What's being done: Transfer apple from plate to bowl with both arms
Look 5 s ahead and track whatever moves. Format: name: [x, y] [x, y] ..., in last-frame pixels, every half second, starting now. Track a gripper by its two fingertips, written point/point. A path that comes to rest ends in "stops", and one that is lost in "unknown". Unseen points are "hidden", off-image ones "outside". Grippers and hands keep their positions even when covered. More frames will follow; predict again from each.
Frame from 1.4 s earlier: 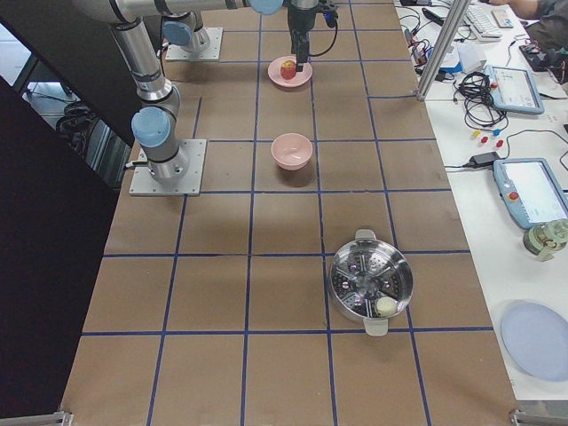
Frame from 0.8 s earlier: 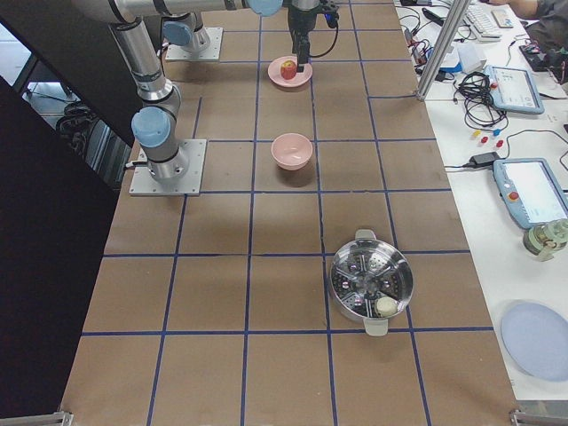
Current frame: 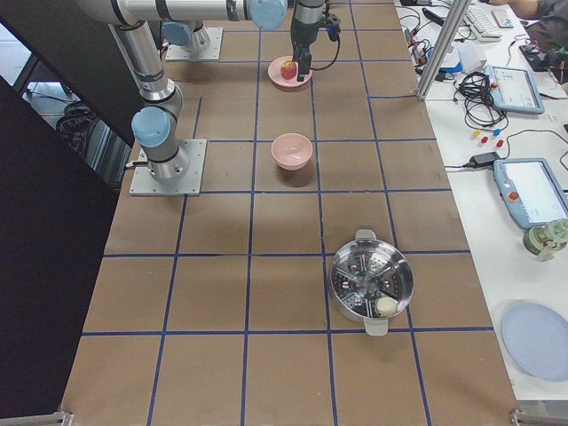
red-yellow apple: [288, 69] [288, 69] [288, 69] [288, 69] [288, 69] [288, 63] [287, 56] [286, 49] [288, 56] [291, 71] [292, 84]
pink bowl: [292, 151] [292, 151] [292, 151] [292, 150] [294, 142] [294, 132] [294, 122] [293, 112] stops
robot's left gripper: outside/[302, 5] [292, 19]/[292, 31] [290, 40]/[289, 52] [296, 53]/[291, 64] [296, 64]/[289, 75] [294, 66]/[286, 76] [294, 66]/[288, 74] [291, 50]/[287, 59] [287, 42]/[288, 52] [294, 59]/[296, 69] [295, 84]/[298, 95]
robot's right gripper: [296, 63]/[299, 81] [293, 115]/[296, 136] [291, 147]/[293, 167] [285, 158]/[286, 174] [290, 160]/[290, 161] [297, 140]/[297, 141] [292, 120]/[292, 121] [289, 117]/[289, 123] [301, 111]/[300, 130] [304, 127]/[304, 149] [303, 93]/[303, 115]

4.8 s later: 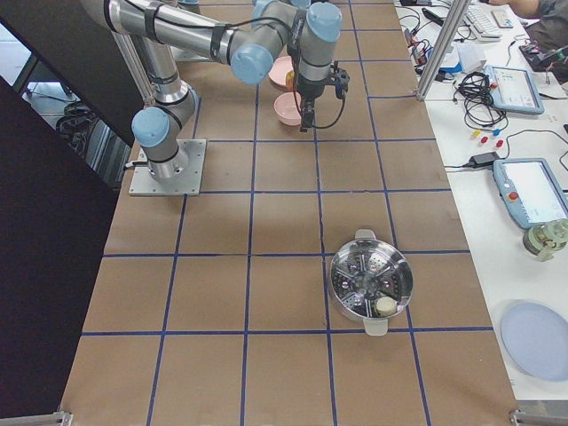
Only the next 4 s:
red-yellow apple: [293, 80] [292, 91] [291, 102] [290, 107] stops
robot's left gripper: [297, 76]/[299, 86] [294, 91]/[296, 103] [292, 100]/[294, 111] [294, 94]/[297, 108] [307, 63]/[312, 75] [311, 19]/[316, 30] outside/[302, 0] outside outside
robot's right gripper: [303, 109]/[303, 131] [301, 85]/[301, 108] [299, 88]/[300, 110] [298, 89]/[299, 112] [298, 83]/[299, 105] [294, 63]/[295, 83] [291, 56]/[292, 74] [290, 51]/[290, 69] [290, 51]/[290, 69]

